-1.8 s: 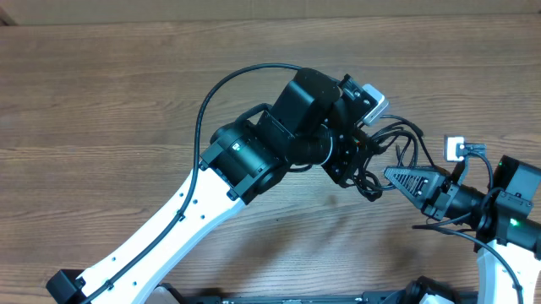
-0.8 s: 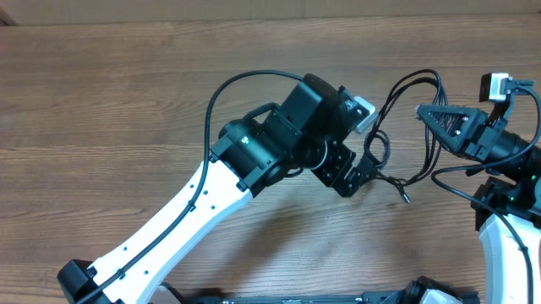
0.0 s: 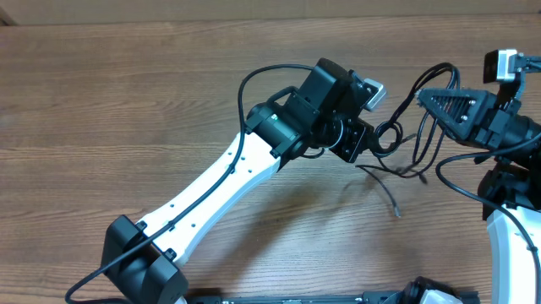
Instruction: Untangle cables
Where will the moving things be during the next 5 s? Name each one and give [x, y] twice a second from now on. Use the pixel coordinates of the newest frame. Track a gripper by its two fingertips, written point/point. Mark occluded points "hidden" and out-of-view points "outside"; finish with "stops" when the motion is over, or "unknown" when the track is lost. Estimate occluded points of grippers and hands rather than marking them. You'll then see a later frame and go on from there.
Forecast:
black cable with silver plugs: [414, 139] [397, 121] [371, 136] [344, 167] [331, 184] [331, 191] [331, 192] [330, 179] [329, 174] [322, 175] [314, 177]
short black cable: [409, 135] [385, 112] [355, 124] [326, 152] [313, 169] [313, 178] [311, 175] [307, 148] [305, 136] [300, 141] [293, 147]
black cable with black plugs: [412, 139] [392, 125] [365, 137] [336, 163] [323, 179] [322, 186] [320, 186] [316, 170] [314, 163] [308, 164] [300, 168]
robot's left gripper: [376, 142]/[376, 142] [326, 106]/[326, 106] [295, 106]/[295, 106] [275, 108]/[276, 108] [291, 148]/[291, 148] [308, 155]/[308, 156] [290, 129]/[302, 140] [281, 116]/[313, 114] [292, 105]/[312, 101] [308, 93]/[308, 93] [301, 95]/[302, 95]
robot's right gripper: [421, 92]/[421, 92] [411, 87]/[411, 87] [409, 103]/[409, 104] [412, 110]/[446, 133] [320, 162]/[336, 129] [307, 156]/[307, 155] [328, 97]/[328, 97] [324, 88]/[324, 88] [322, 92]/[322, 92] [320, 98]/[320, 98] [361, 121]/[361, 121]

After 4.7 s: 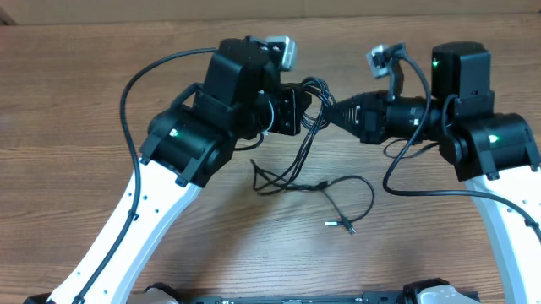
black cable with silver plugs: [316, 176] [312, 178] [309, 183] [305, 187] [306, 185] [307, 183] [306, 186] [296, 183] [300, 187] stops
short black cable: [296, 144] [290, 149] [287, 157] [282, 165] [287, 159] [289, 155] [281, 157] [261, 150] [271, 160] [273, 162] [276, 164]
black cable with black plugs: [303, 165] [298, 170] [296, 175] [290, 181] [292, 178] [293, 177] [289, 179] [276, 176] [282, 182] stops
robot's left gripper: [307, 98]/[307, 98] [294, 100]/[294, 100] [298, 113]/[299, 114] [292, 127]/[292, 127] [299, 119]/[300, 119] [310, 116]/[310, 116] [277, 121]/[277, 120] [238, 113]/[239, 113] [271, 126]/[271, 126] [291, 126]/[291, 126] [297, 124]/[297, 124]
robot's right gripper: [328, 113]/[328, 113] [348, 119]/[372, 116] [318, 137]/[323, 124] [305, 145]/[313, 120] [306, 150]/[317, 122] [299, 157]/[310, 126] [301, 136]/[301, 136] [301, 129]/[315, 114] [292, 142]/[303, 117] [293, 145]/[303, 122] [299, 140]/[306, 129]

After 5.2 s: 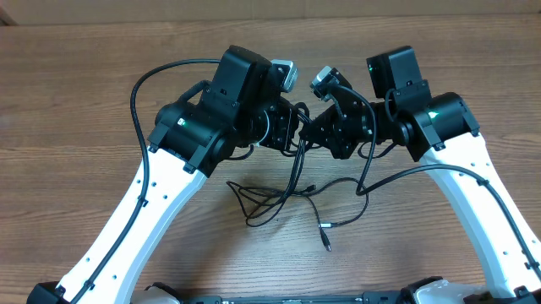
short black cable: [276, 165] [269, 165] [267, 163] [275, 169] [278, 172] [280, 176] [281, 175] [279, 171] [268, 163] [265, 159] [268, 157]
robot's left gripper: [297, 125]/[298, 125] [235, 125]/[235, 125] [262, 133]/[262, 133] [270, 135]/[271, 135] [272, 130]/[272, 131] [272, 136]/[272, 136] [239, 132]/[239, 132] [271, 139]/[271, 139] [235, 125]/[235, 125] [248, 133]/[248, 133] [257, 127]/[257, 127]
robot's right gripper: [303, 133]/[303, 133] [299, 137]/[299, 137] [295, 138]/[317, 114] [306, 126]/[335, 110] [296, 146]/[306, 128] [295, 144]/[295, 144] [289, 156]/[305, 127] [294, 135]/[294, 135] [290, 142]/[291, 140] [279, 137]/[287, 118] [275, 146]/[286, 117]

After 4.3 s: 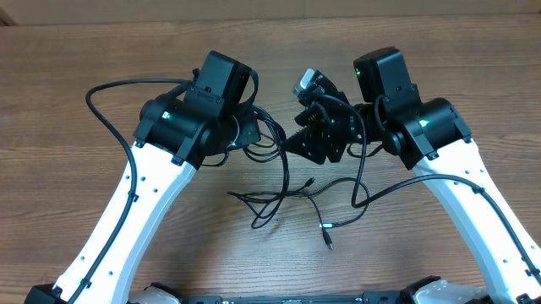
black cable with silver plugs: [298, 188] [299, 187] [300, 186] [300, 186] [298, 185] [295, 184] [296, 184] [300, 171] [306, 167] [353, 173] [352, 195]
short black cable: [264, 160] [267, 158] [270, 155] [271, 153] [264, 152] [258, 152] [245, 162] [257, 137] [265, 133] [333, 126] [318, 176]
black cable with black plugs: [278, 182] [280, 181] [282, 179] [282, 178] [279, 177] [275, 177] [276, 177] [279, 157] [284, 151] [339, 144] [337, 178]
robot's left gripper: [243, 131]/[243, 131] [255, 128]/[255, 128] [261, 121]/[261, 121] [267, 122]/[268, 122] [236, 133]/[236, 133] [225, 131]/[225, 131] [225, 130]/[225, 130] [234, 108]/[234, 108] [236, 113]/[237, 113] [187, 122]/[224, 123] [176, 128]/[230, 130]
robot's right gripper: [284, 144]/[296, 122] [275, 145]/[286, 115] [277, 152]/[287, 125] [278, 147]/[279, 143] [276, 143]/[276, 143] [286, 125]/[286, 125] [298, 123]/[340, 112] [273, 159]/[293, 127] [264, 150]/[264, 150] [335, 107]/[352, 101] [321, 121]/[368, 110]

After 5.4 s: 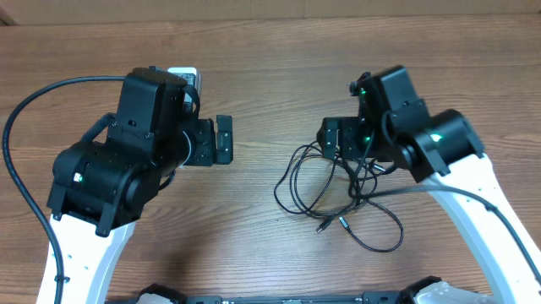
short black cable: [316, 179] [316, 179] [315, 179] [318, 152] [308, 97] [359, 68] hidden hidden hidden [516, 176] [516, 176]
robot's right gripper: [321, 139]/[366, 138] [303, 175]/[334, 178] [310, 180]/[311, 180] [293, 126]/[293, 126] [302, 9]/[302, 9] outside outside outside outside outside [483, 86]/[512, 121]

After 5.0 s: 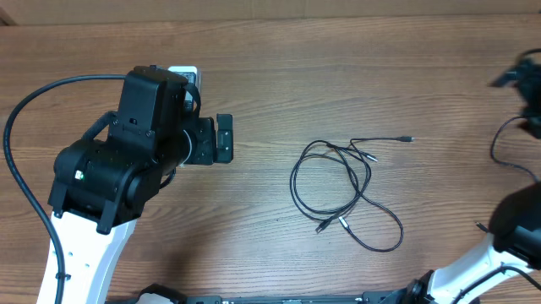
black cable with silver plugs: [353, 197] [353, 197] [353, 197] [353, 197] [354, 197] [373, 211] [376, 223] [365, 231] [354, 240] stops
black cable with black plugs: [340, 176] [340, 176] [340, 176] [339, 177] [342, 160] [404, 142] [442, 130] [452, 121] [463, 112] [458, 131] [485, 155]
robot's right gripper: [483, 86]/[512, 121] [371, 128]/[408, 141] [340, 169]/[376, 177] [350, 175]/[350, 175] [365, 117]/[365, 117] outside outside outside outside outside outside

